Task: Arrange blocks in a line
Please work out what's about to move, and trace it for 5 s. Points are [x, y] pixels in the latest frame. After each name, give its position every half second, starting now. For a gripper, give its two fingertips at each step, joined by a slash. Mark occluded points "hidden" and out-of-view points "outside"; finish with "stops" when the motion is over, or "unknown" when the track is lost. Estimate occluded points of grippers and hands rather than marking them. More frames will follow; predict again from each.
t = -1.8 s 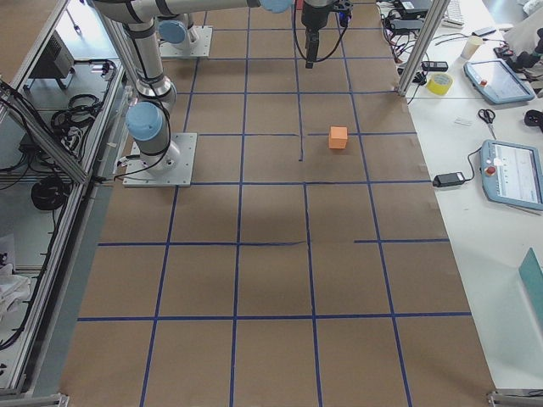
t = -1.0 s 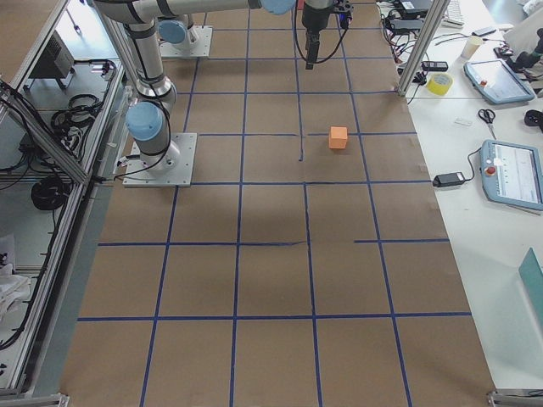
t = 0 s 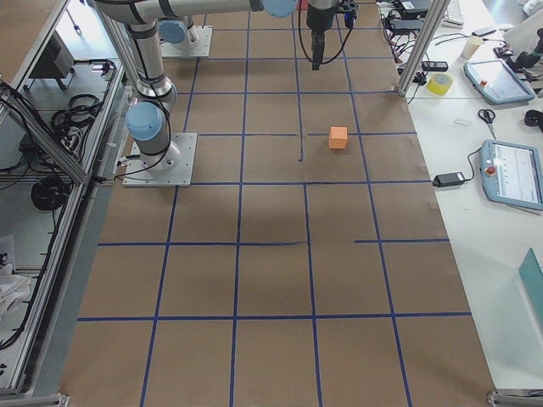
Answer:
orange block: [338, 137] [338, 137] [338, 137] [338, 137] [338, 137] [337, 121] [335, 101] [326, 78] [322, 72] stops
robot's right gripper: [316, 52]/[316, 70] [326, 59]/[326, 77] [349, 96]/[350, 114] [347, 120]/[347, 138] [339, 130]/[339, 146] [338, 133]/[337, 144] [337, 104]/[337, 114] [326, 77]/[324, 86] [323, 63]/[321, 72] [323, 62]/[321, 70] [321, 66]/[319, 77]

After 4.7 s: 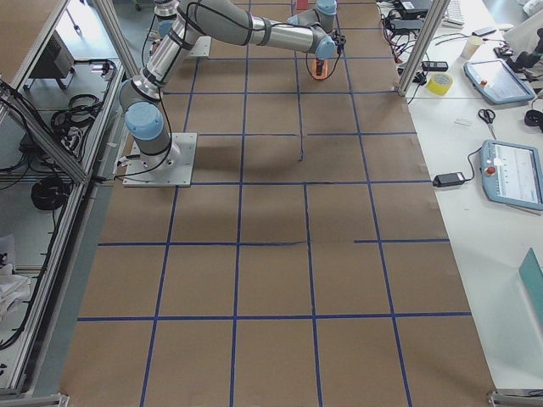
orange block: [320, 70] [320, 70] [320, 70] [320, 70] [320, 70] [320, 70] [320, 70] [320, 70] [320, 70] [322, 61] [324, 51]
robot's left gripper: outside outside outside outside outside outside [317, 6]/[319, 16] [329, 43]/[331, 53] [326, 60]/[327, 70] [321, 69]/[321, 78] [322, 63]/[322, 70]
robot's right gripper: [321, 66]/[319, 74] [324, 61]/[322, 74] [337, 62]/[336, 77] [339, 76]/[336, 93] [316, 47]/[315, 65] [302, 48]/[303, 63] stops

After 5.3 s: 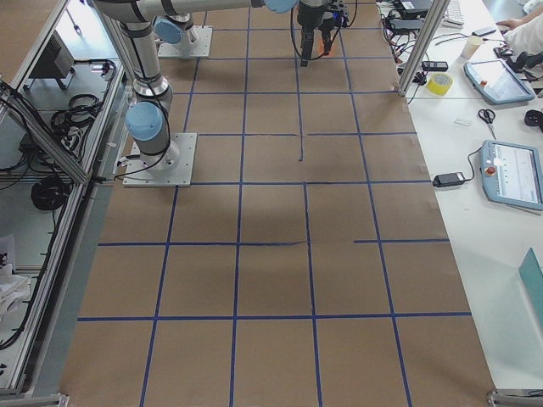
robot's left gripper: [326, 48]/[327, 55] [325, 19]/[328, 25] outside/[320, 4] outside outside outside outside outside outside outside/[317, 2] outside/[318, 4]

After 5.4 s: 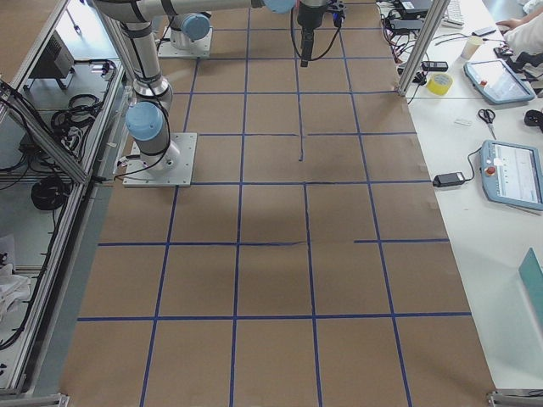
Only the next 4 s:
robot's left gripper: [318, 1]/[318, 6] outside/[319, 6] outside outside outside outside outside outside outside

